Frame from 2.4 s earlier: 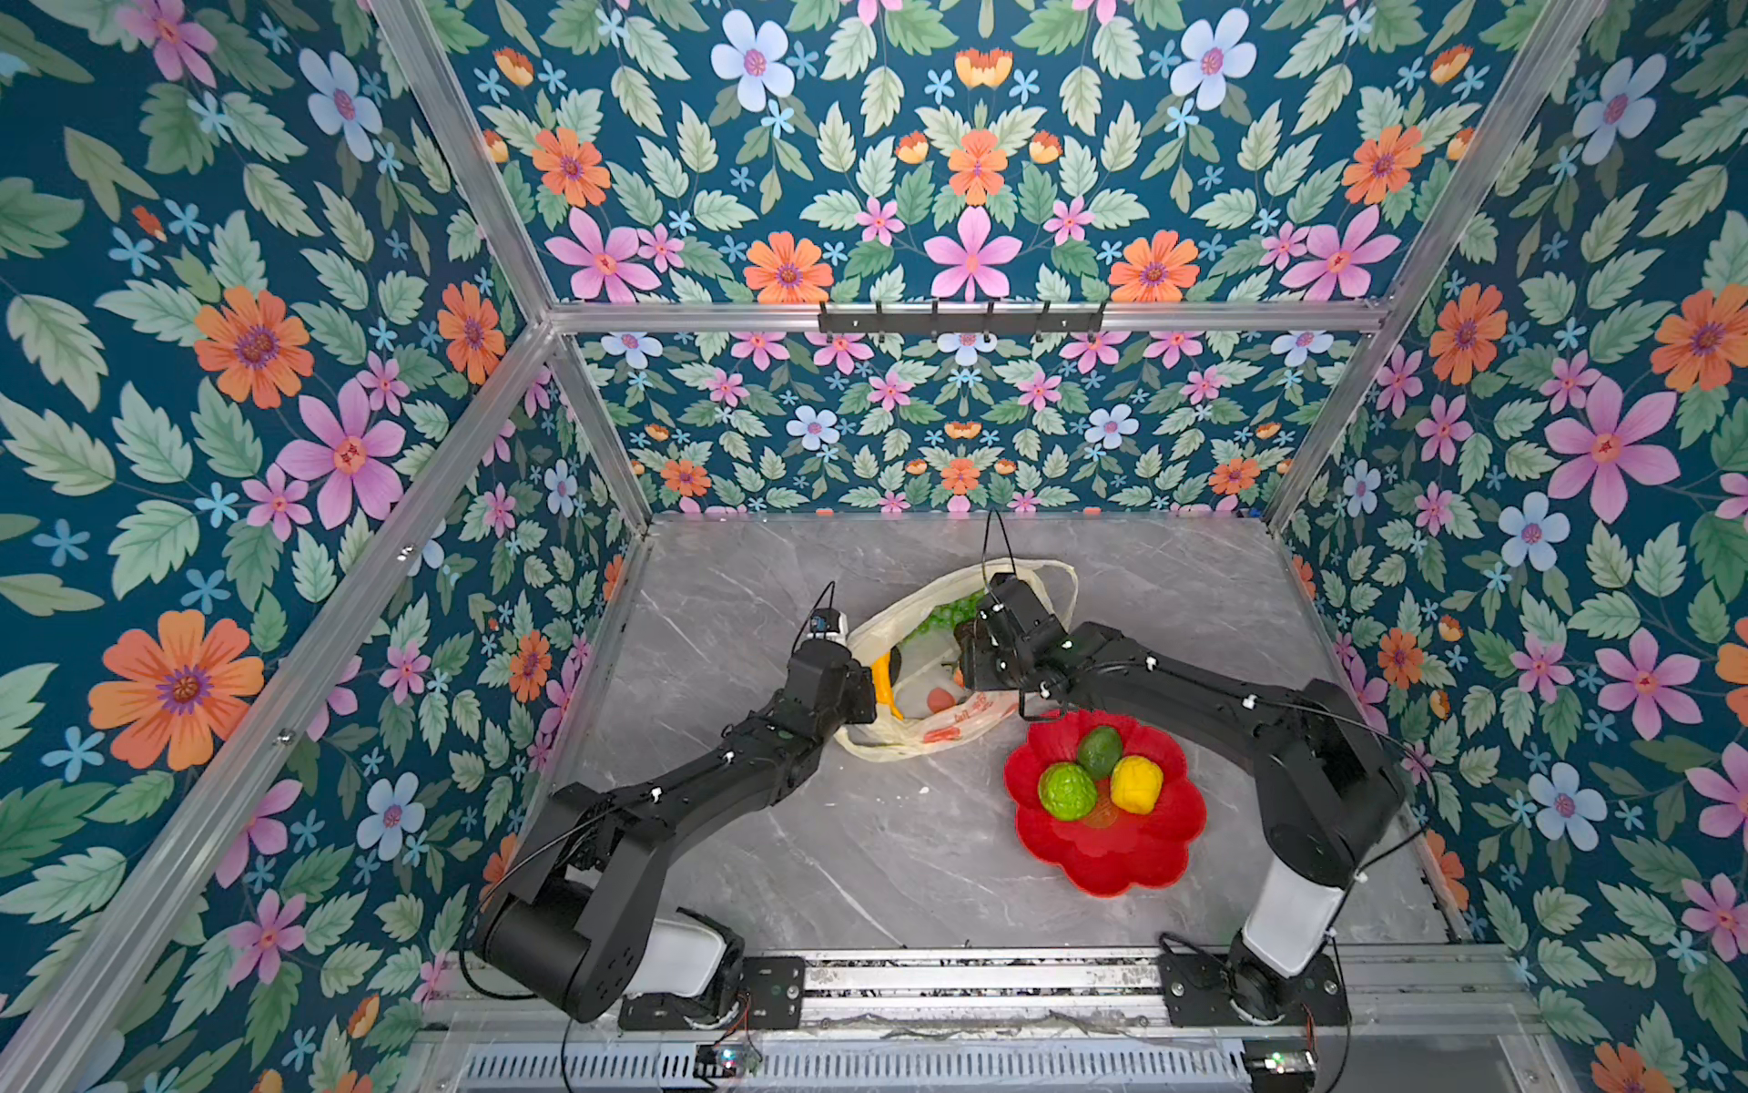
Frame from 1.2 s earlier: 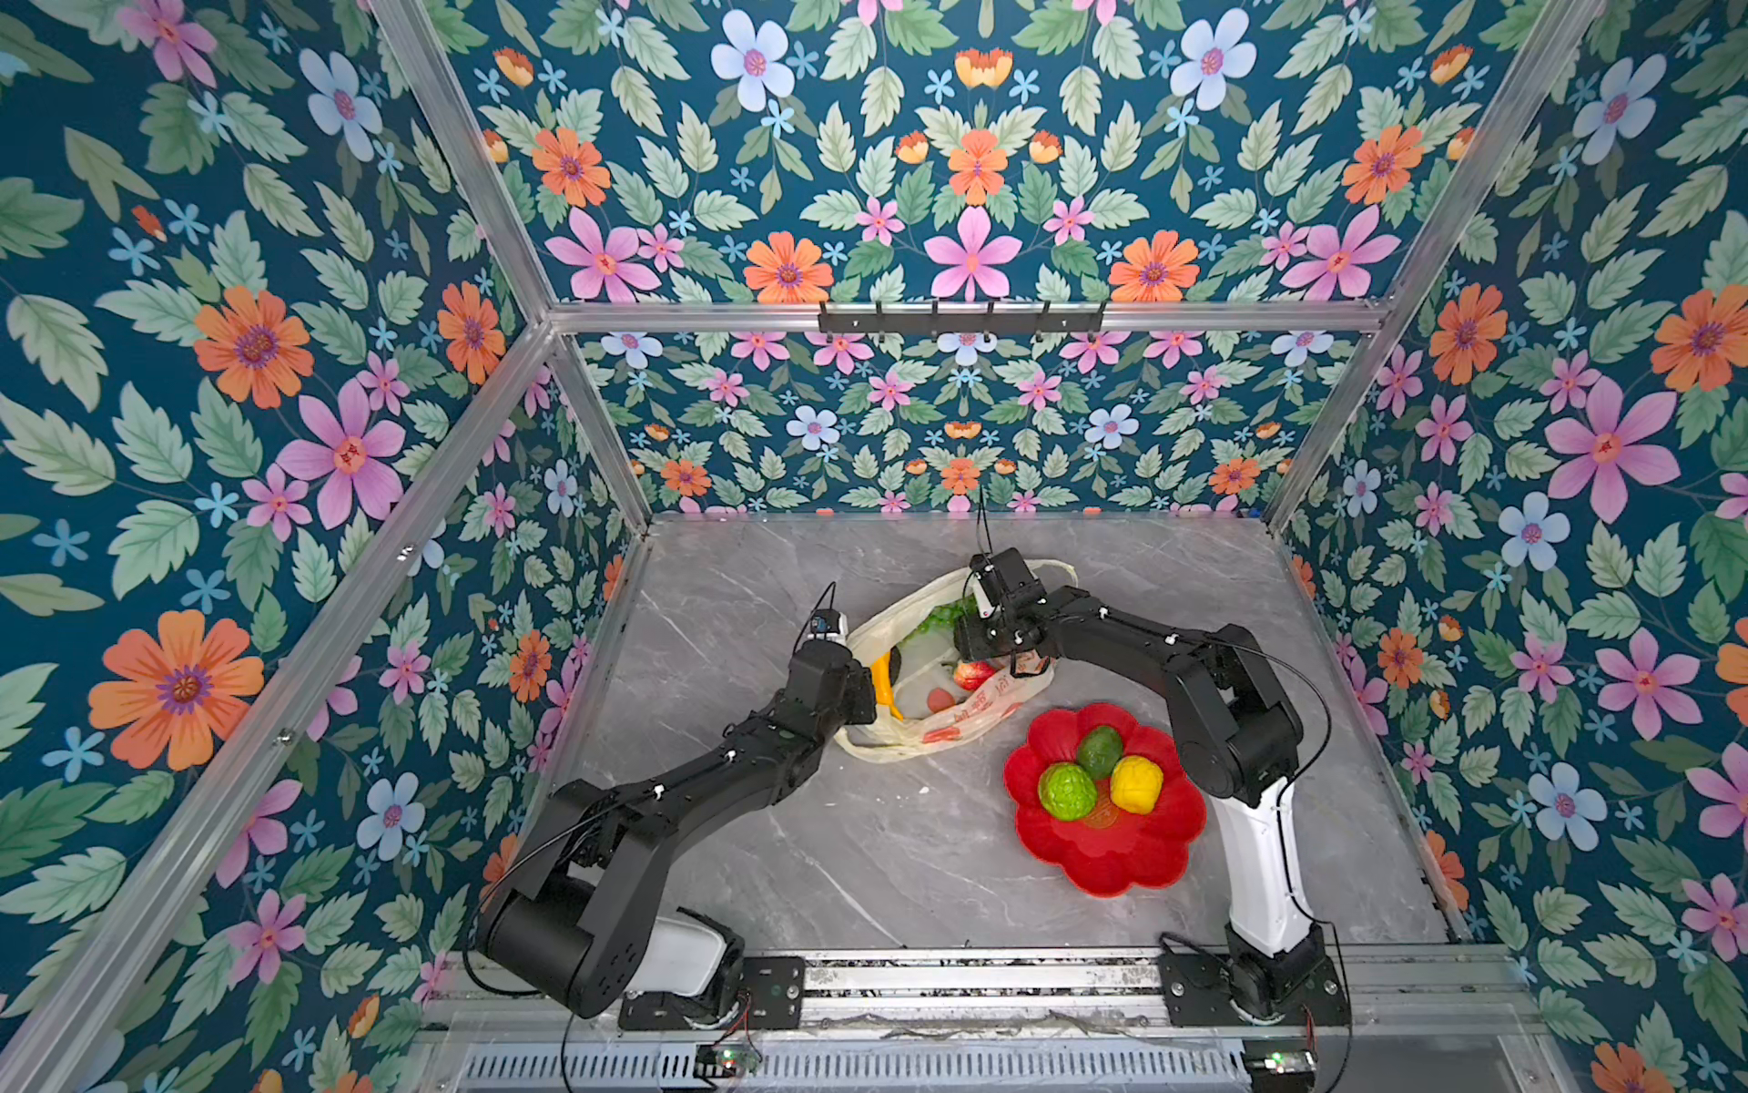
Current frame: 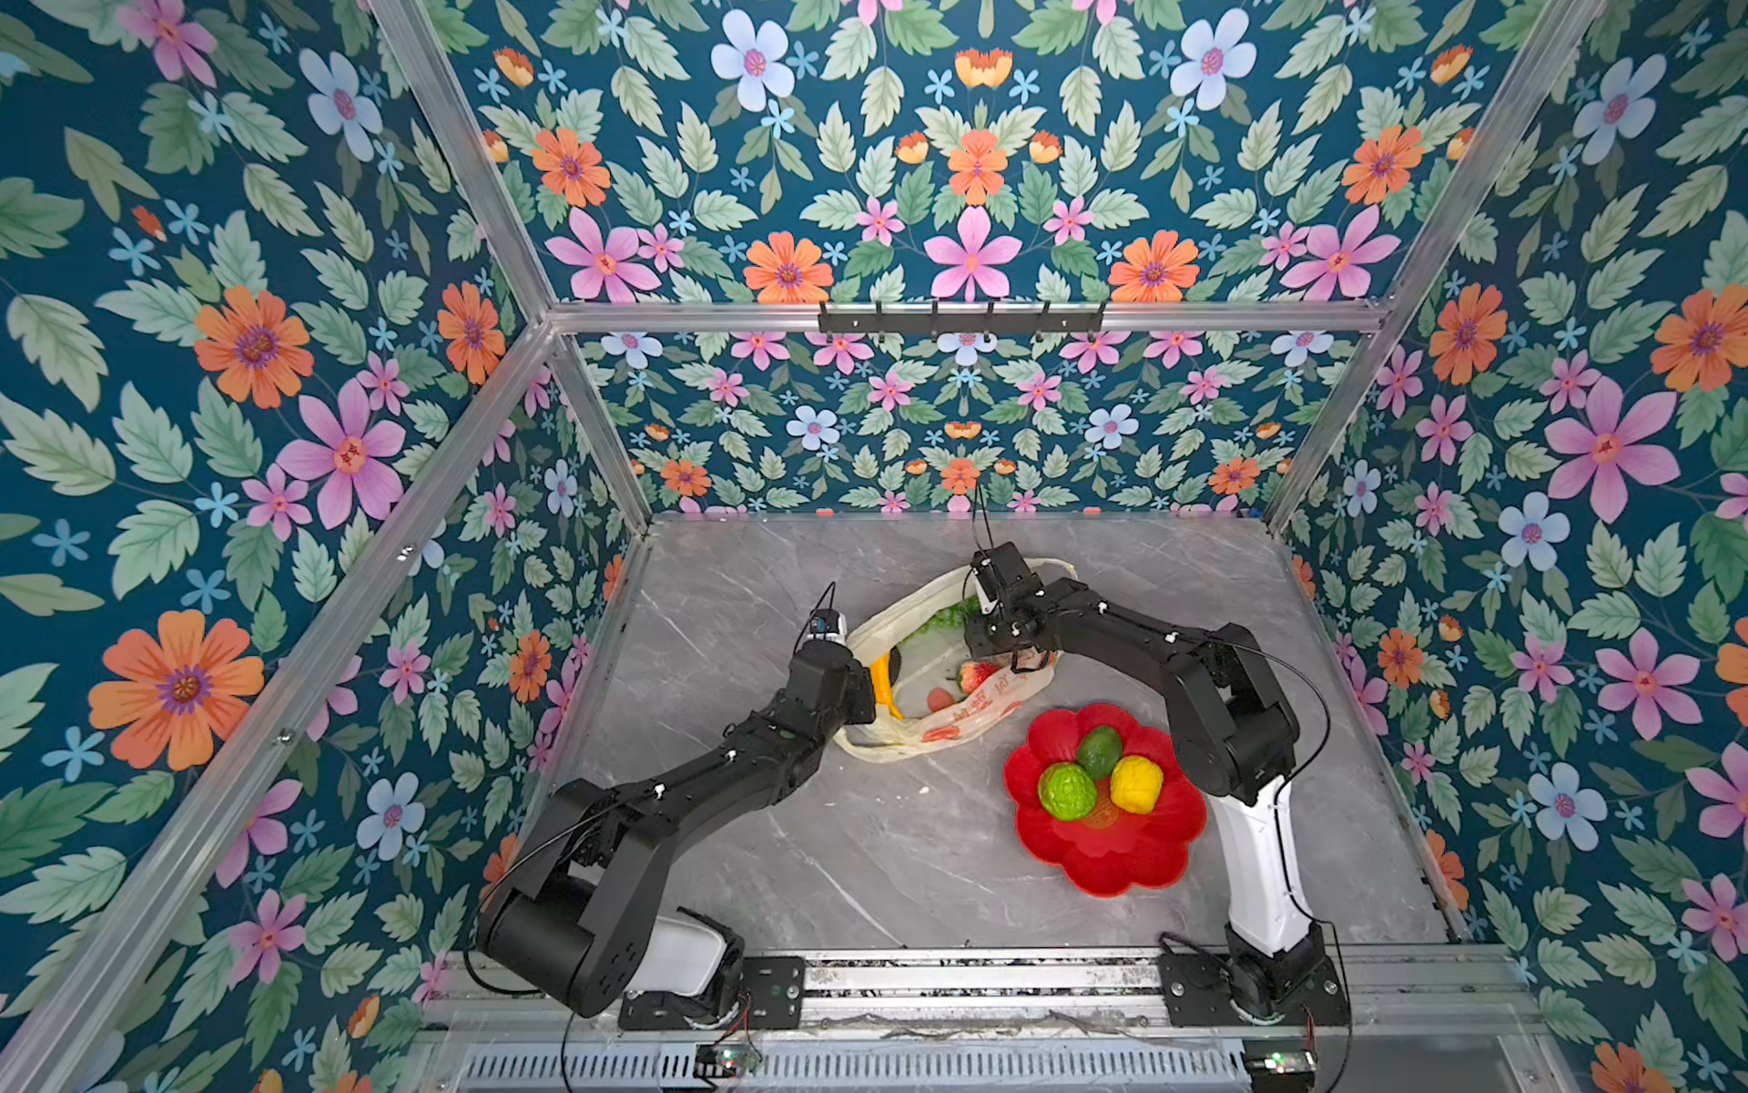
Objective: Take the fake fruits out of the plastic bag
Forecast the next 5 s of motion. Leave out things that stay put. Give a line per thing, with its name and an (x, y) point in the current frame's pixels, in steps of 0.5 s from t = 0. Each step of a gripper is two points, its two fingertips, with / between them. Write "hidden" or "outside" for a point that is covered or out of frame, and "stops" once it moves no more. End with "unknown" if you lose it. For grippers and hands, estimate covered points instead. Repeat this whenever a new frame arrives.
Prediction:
dark brown mangosteen: hidden hidden (1073, 754) (1104, 801) (1111, 827) stops
robot's right gripper: (969, 638)/(995, 632) (987, 656)/(1015, 649) (1043, 751)/(1073, 740) (1083, 813)/(1115, 803) (1089, 837)/(1123, 828) (1085, 839)/(1130, 825) (1076, 794)/(1118, 782) (1000, 710)/(1034, 706) (959, 696)/(987, 695) (915, 680)/(941, 680) (885, 667)/(911, 668)

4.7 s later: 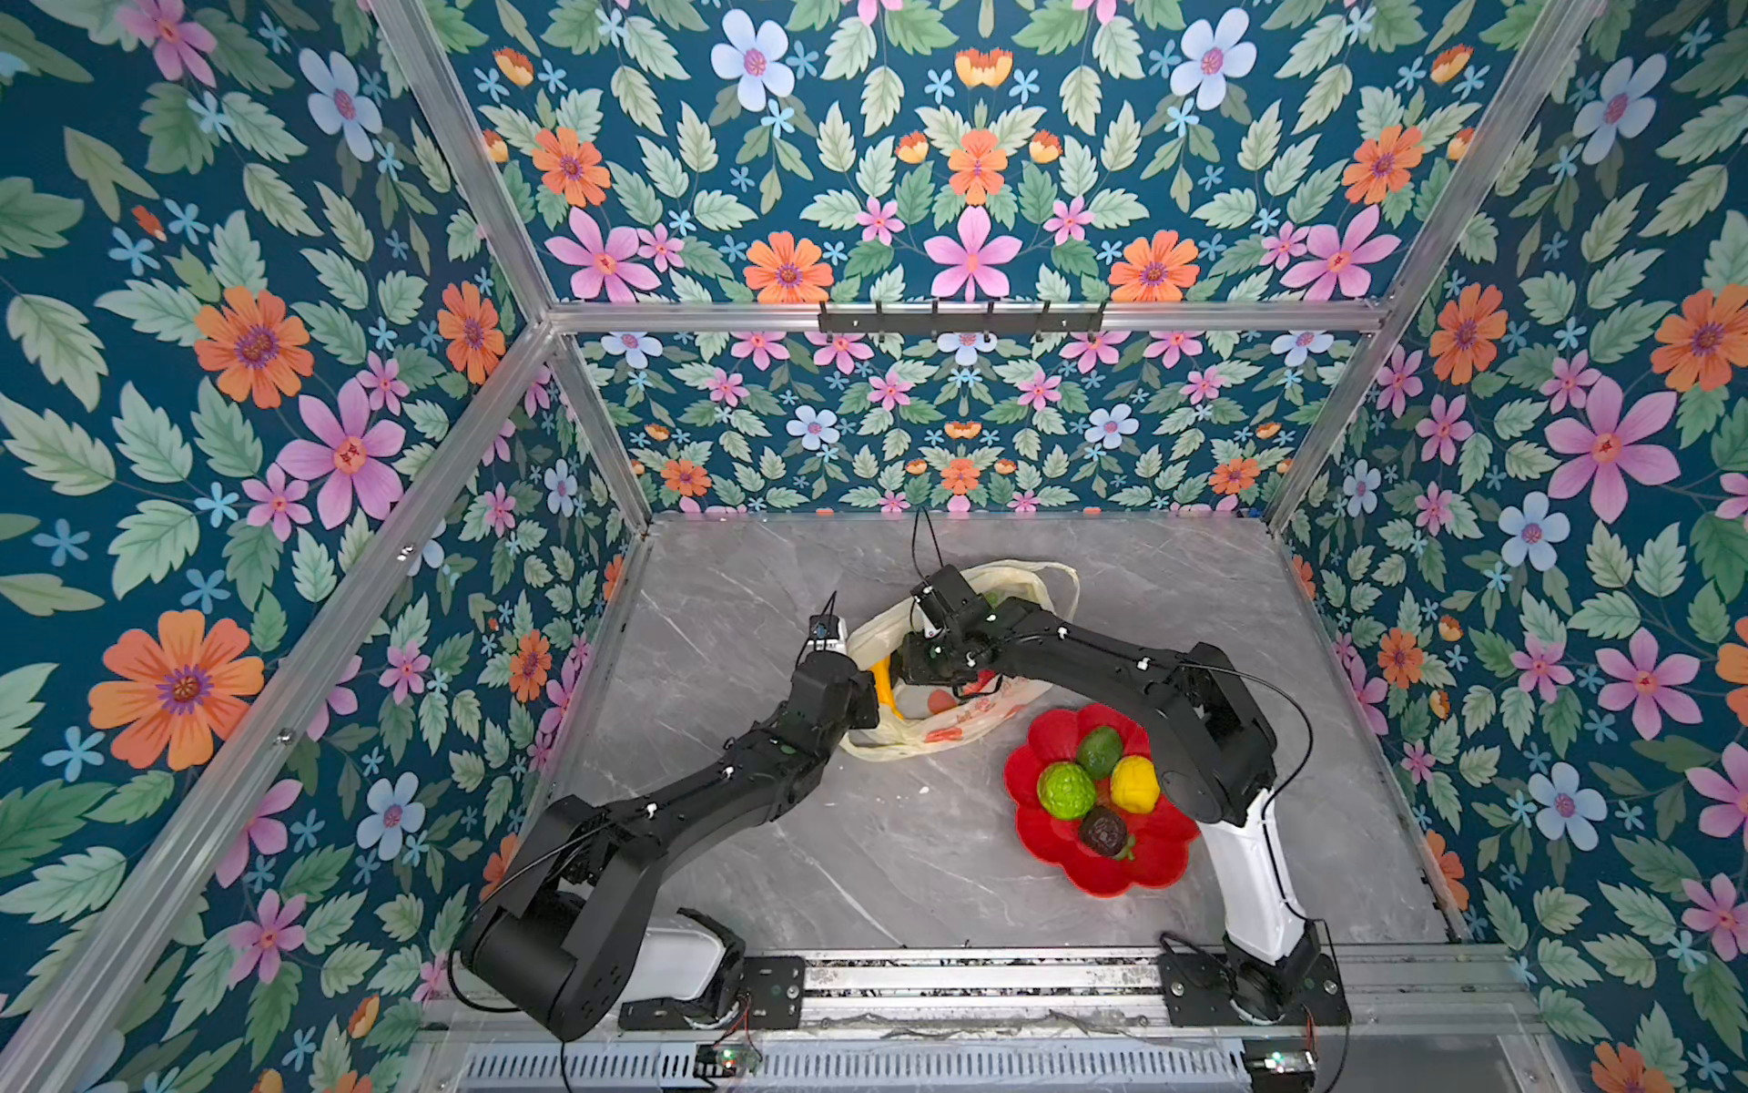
black avocado: (893, 667) (885, 661) (877, 656) (879, 658) (881, 660) (887, 664) (893, 667) (899, 666) (929, 671) (994, 705) (1076, 760)
green grape bunch: (959, 615) hidden hidden (934, 604) (931, 604) stops
robot's right gripper: (898, 670)/(924, 671) (875, 664)/(905, 664) (858, 660)/(899, 660) (870, 656)/(905, 656) (861, 659)/(902, 657) (883, 666)/(915, 663) (881, 664)/(917, 661) (888, 667)/(915, 664) (910, 661)/(939, 657) (975, 710)/(1005, 704) (1057, 762)/(1090, 758)

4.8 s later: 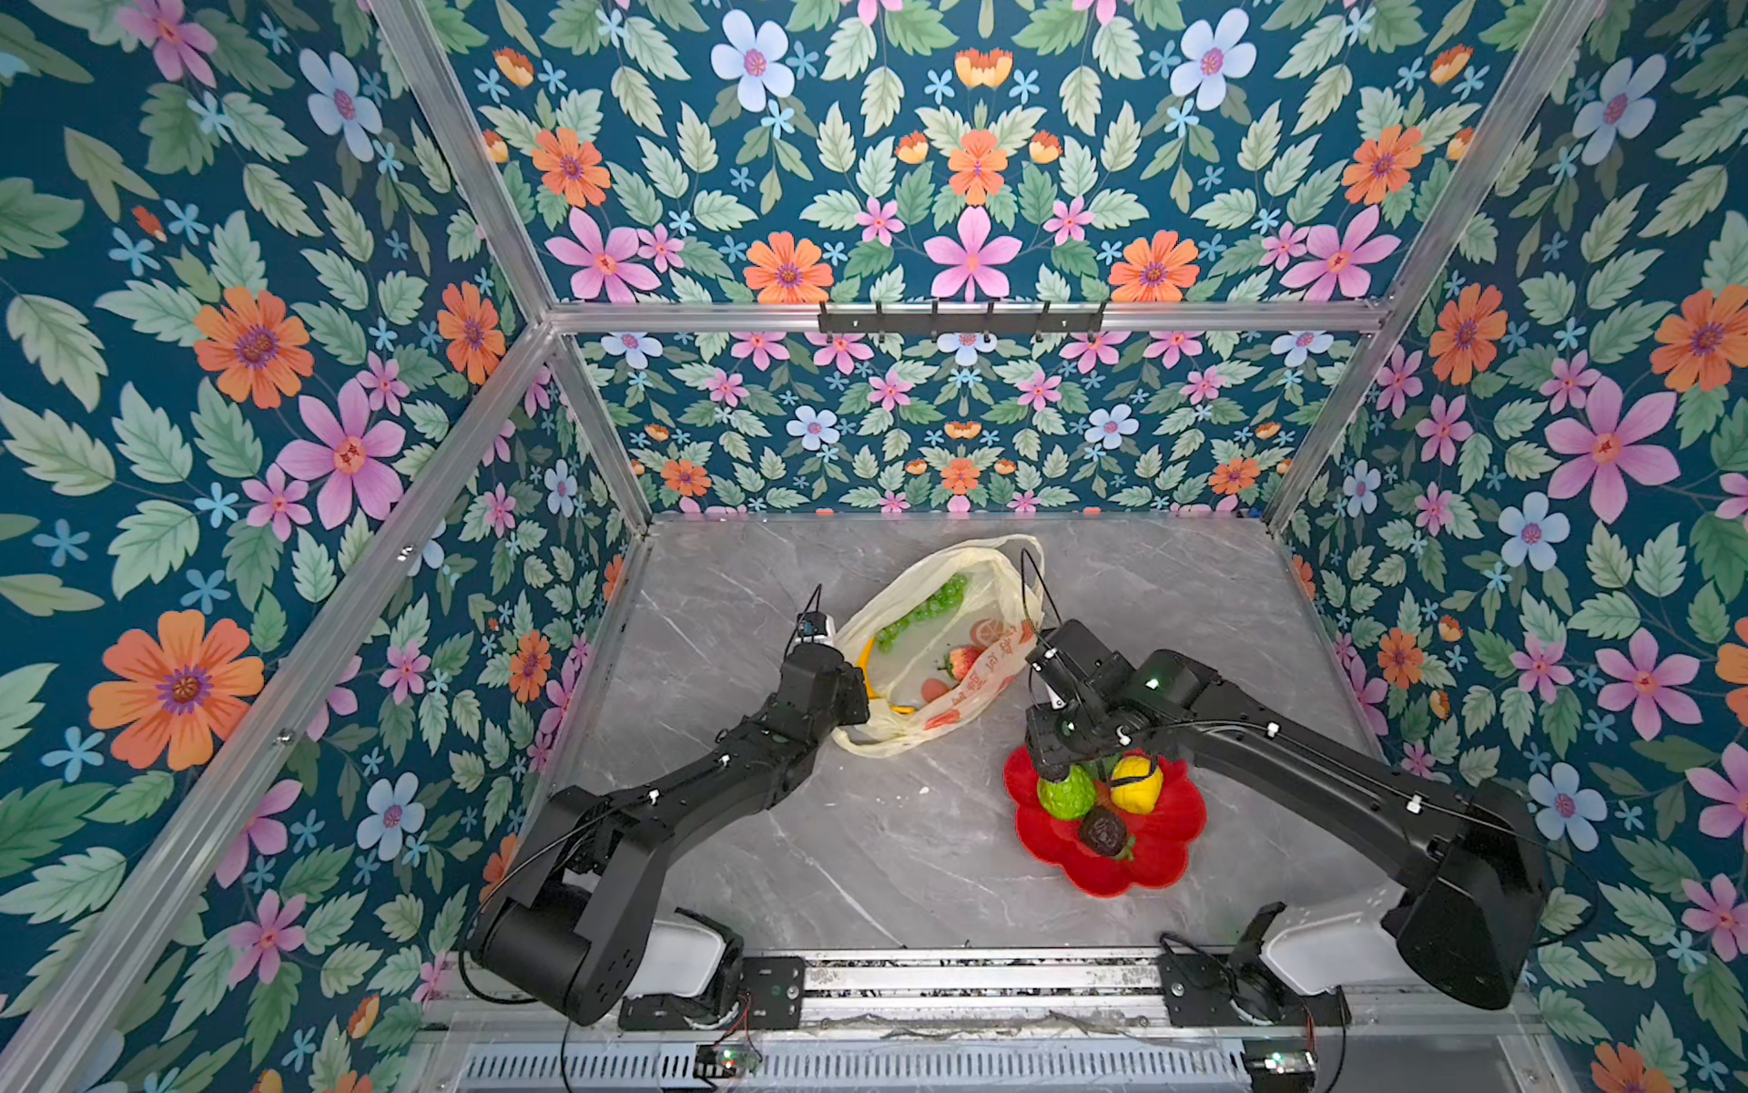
black avocado: (1049, 743) (1131, 792) (1157, 823) (1159, 837) (1148, 842) stops
robot's right gripper: (1029, 745)/(1061, 739) (1109, 787)/(1144, 789) (1146, 813)/(1182, 823) (1141, 825)/(1177, 835) (1131, 826)/(1167, 836) (1120, 821)/(1163, 833) (1115, 804)/(1168, 818) (1072, 733)/(1120, 743) (949, 669)/(979, 670) (919, 670)/(940, 670) (926, 677)/(942, 674)

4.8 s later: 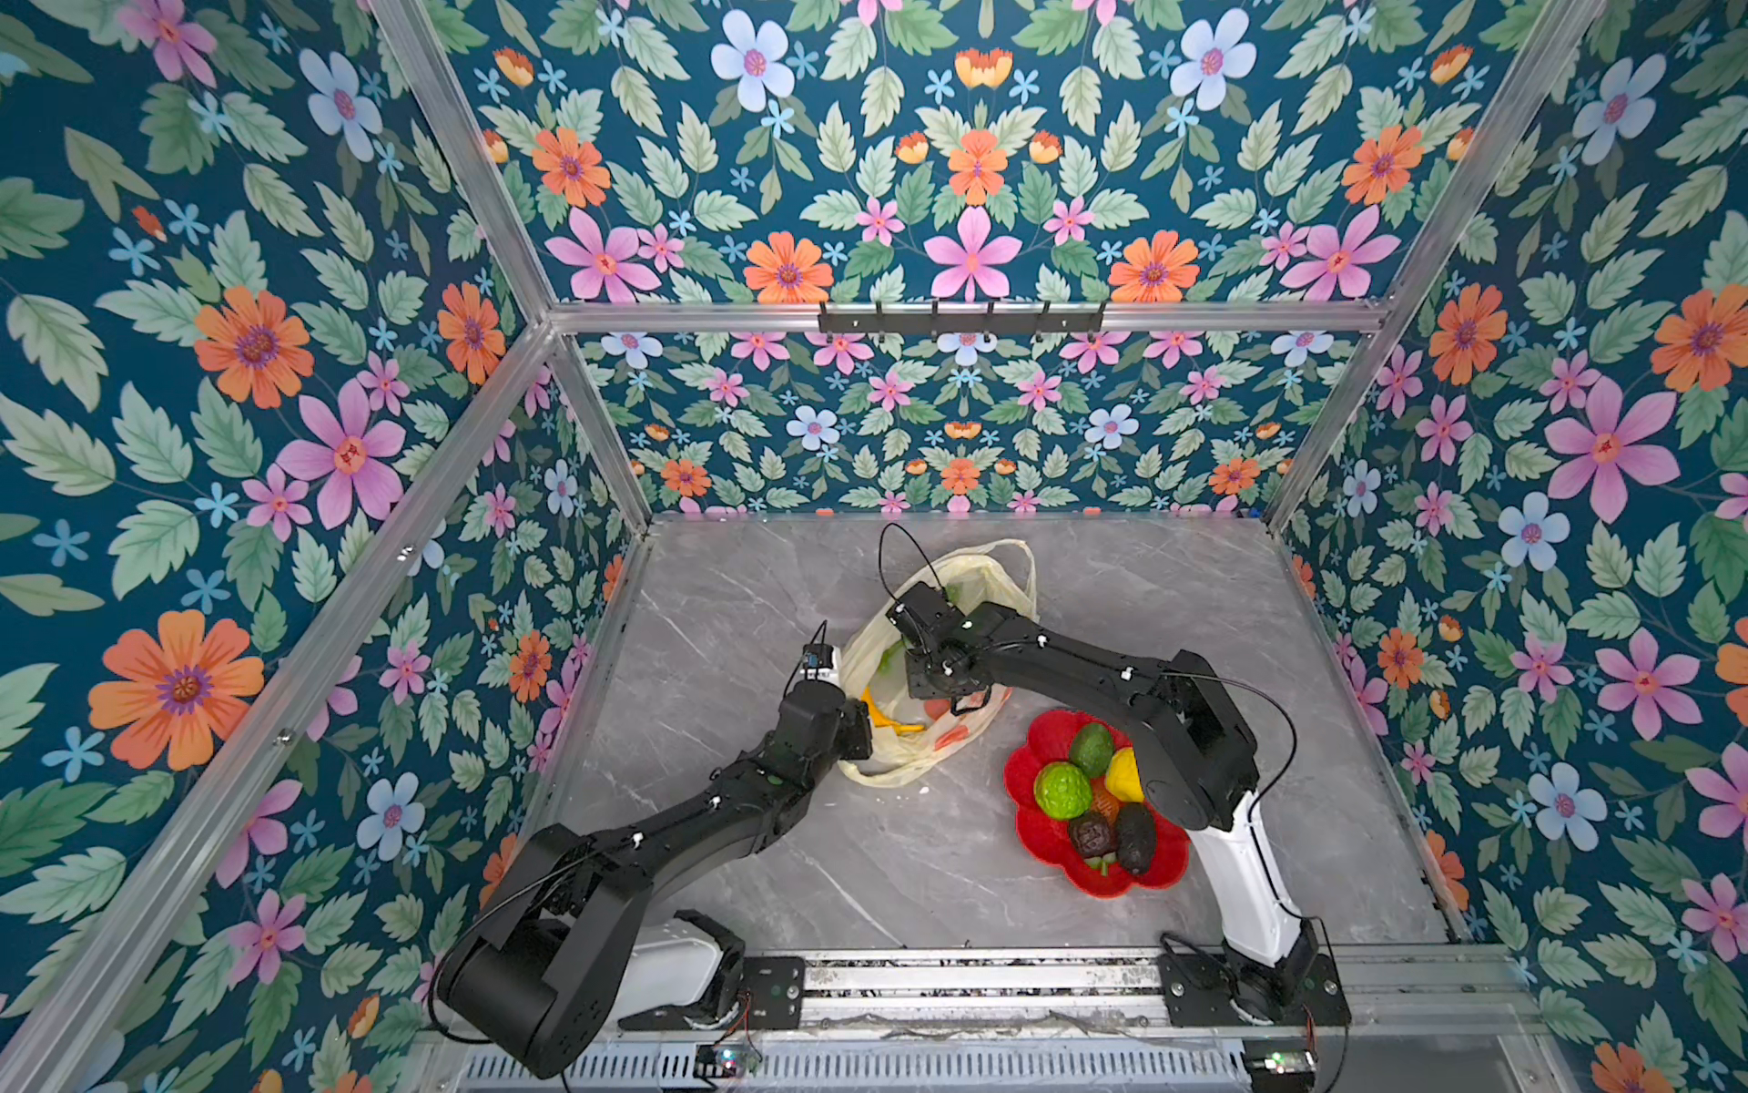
robot's right gripper: (925, 681)/(944, 678) (935, 678)/(950, 673) (929, 679)/(942, 675) (935, 681)/(947, 677) (941, 680)/(947, 678) (946, 674)/(949, 673) (952, 671)/(953, 671) (988, 674)/(990, 674) (1064, 725)/(1066, 725) (1094, 784)/(1095, 784) (1103, 797)/(1105, 797)

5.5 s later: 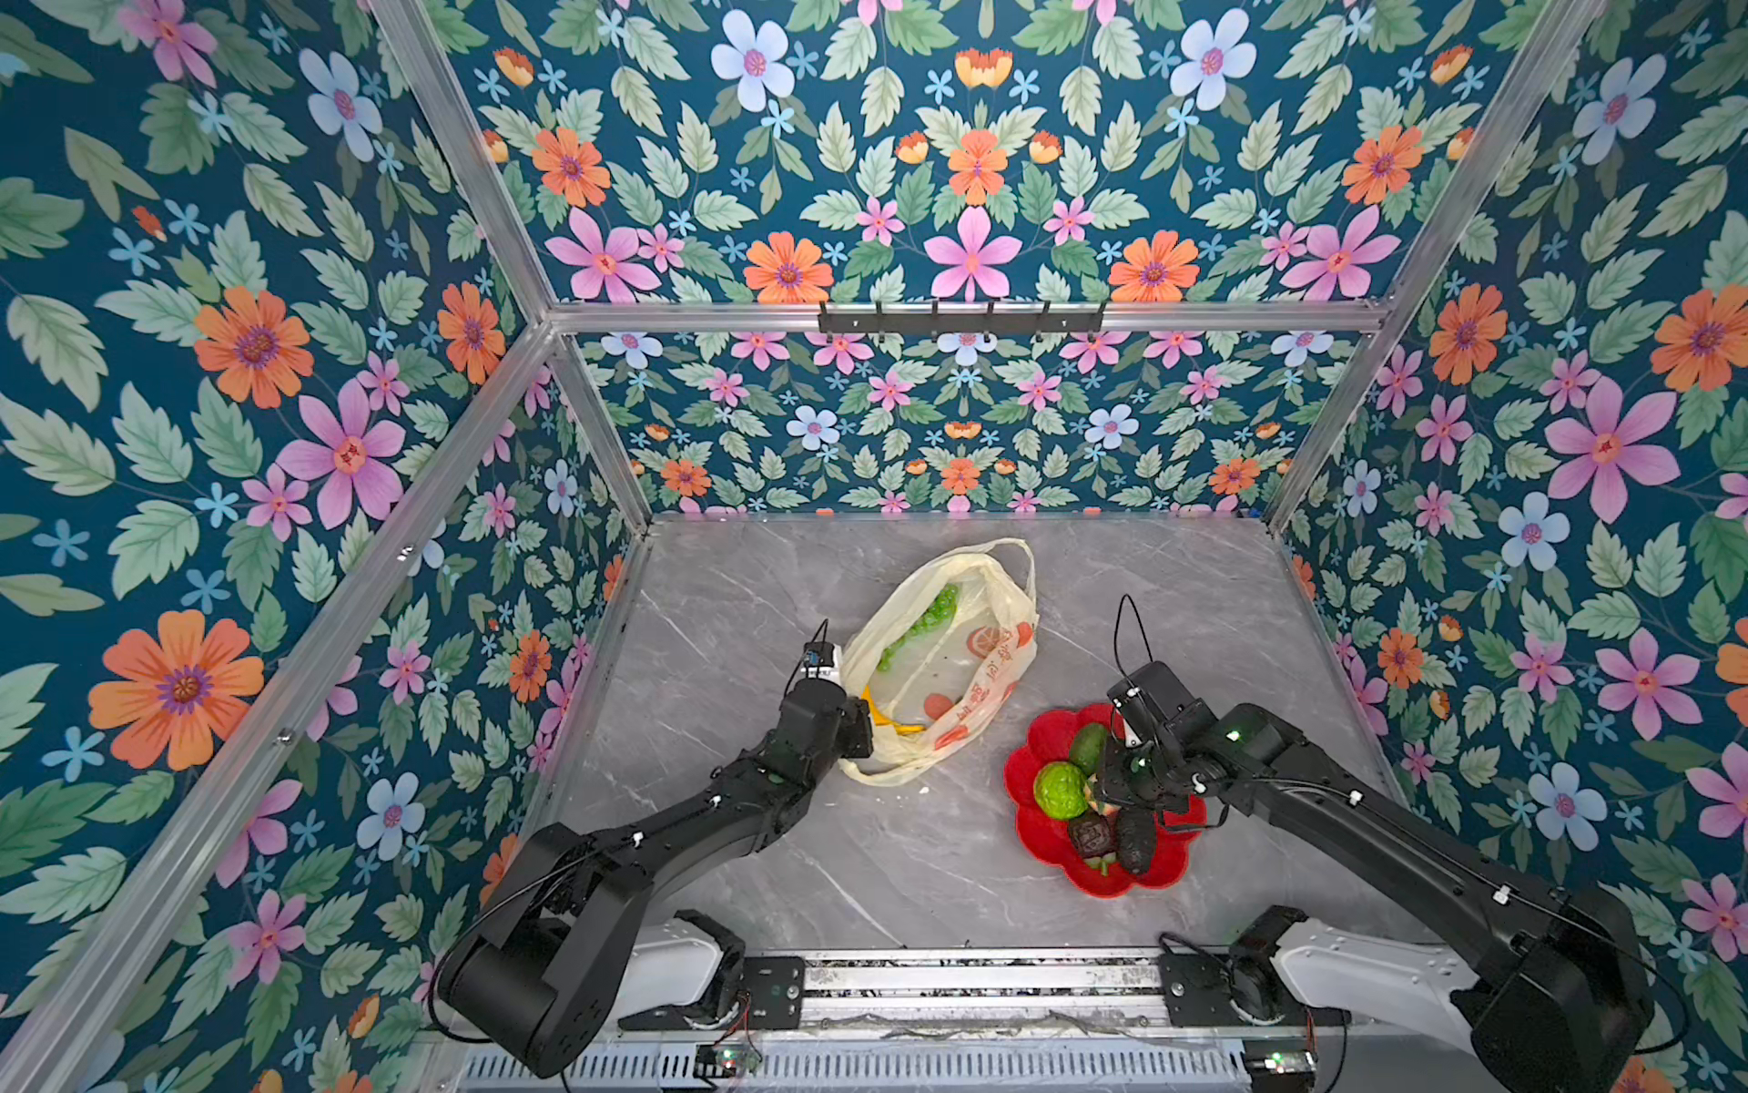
robot's right gripper: (1099, 789)/(1100, 789) (1100, 786)/(1109, 788) (1097, 778)/(1117, 783) (1038, 715)/(1060, 718) (915, 677)/(936, 679) (857, 689)/(880, 690) (836, 699)/(862, 699) (856, 704)/(871, 702) (880, 700)/(898, 699) (879, 694)/(893, 694) (871, 691)/(885, 691)

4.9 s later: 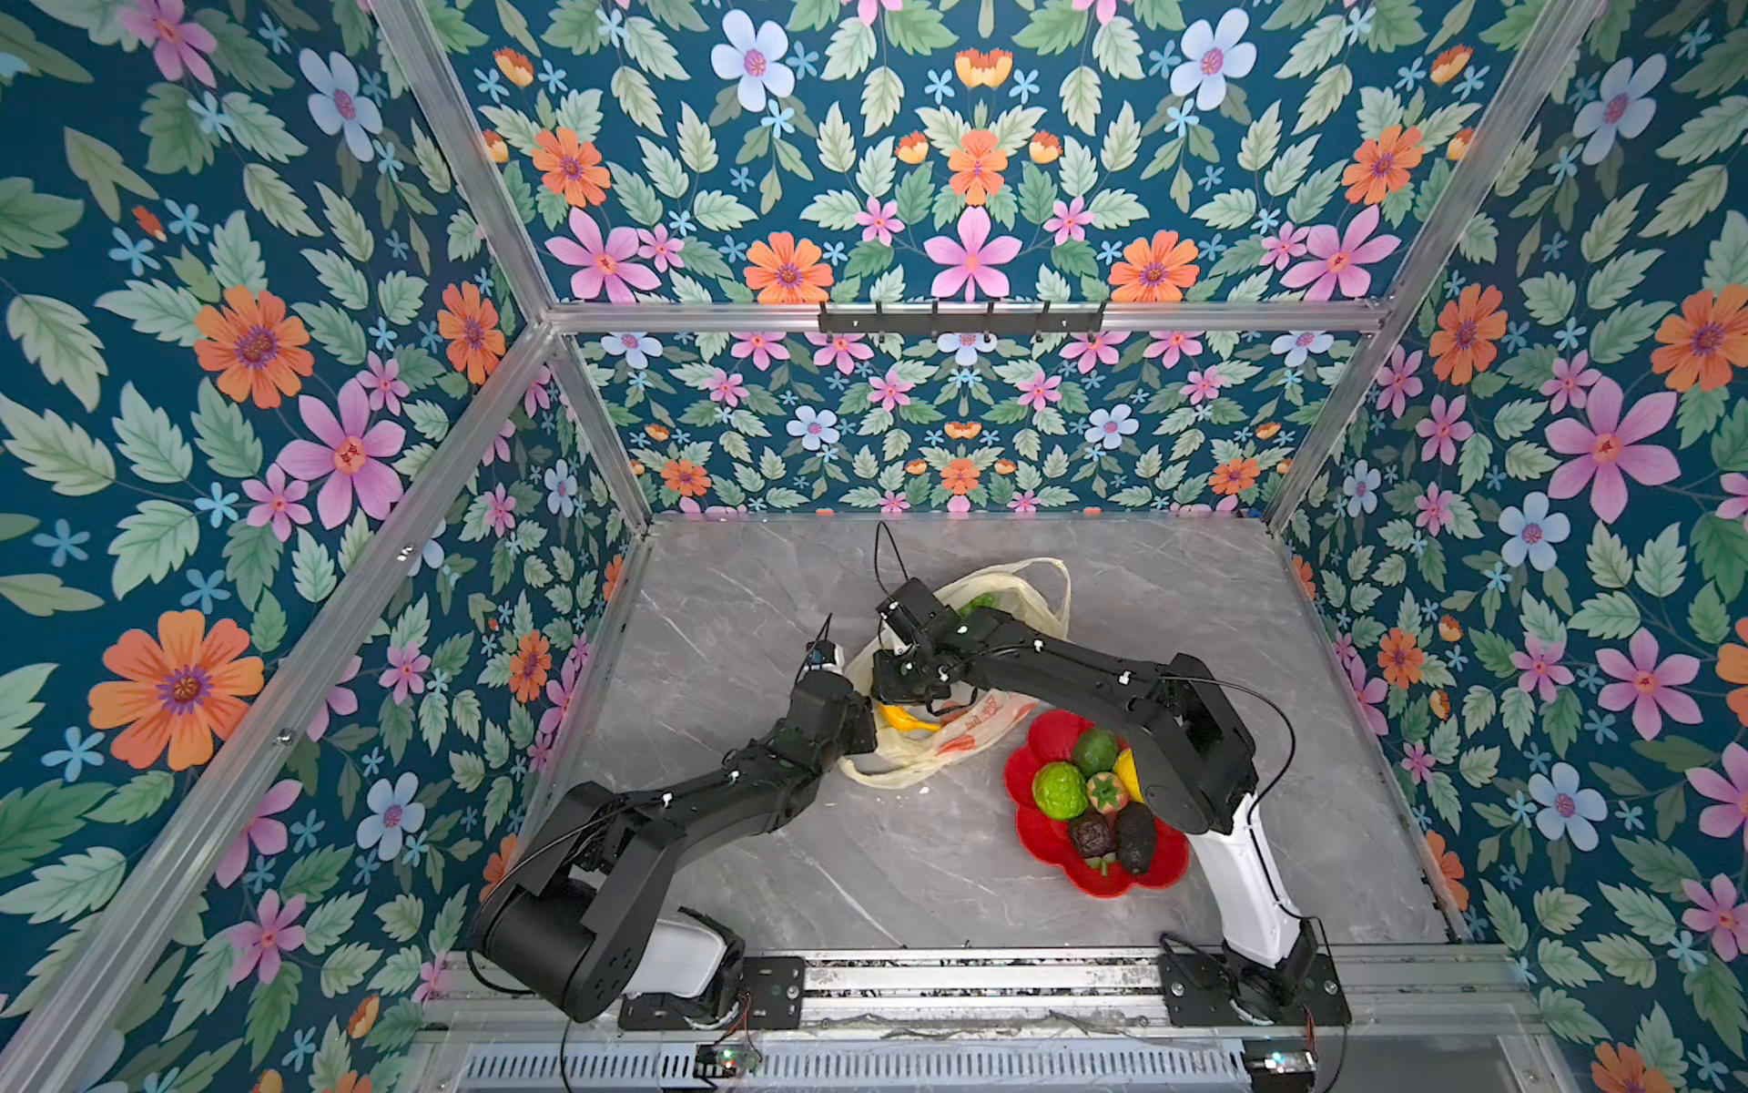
yellow banana: (893, 705) (893, 705) (909, 743) (972, 765) (1005, 784) (1019, 790) (1032, 795) stops
robot's right gripper: (874, 692)/(888, 691) (873, 703)/(887, 702) (892, 749)/(906, 745) (950, 759)/(966, 757) (977, 772)/(993, 771) (1014, 770)/(1031, 773) (1018, 777)/(1034, 782) (1013, 778)/(1033, 785) (1012, 776)/(1038, 785) (1010, 751)/(1042, 760) (973, 676)/(1003, 681)

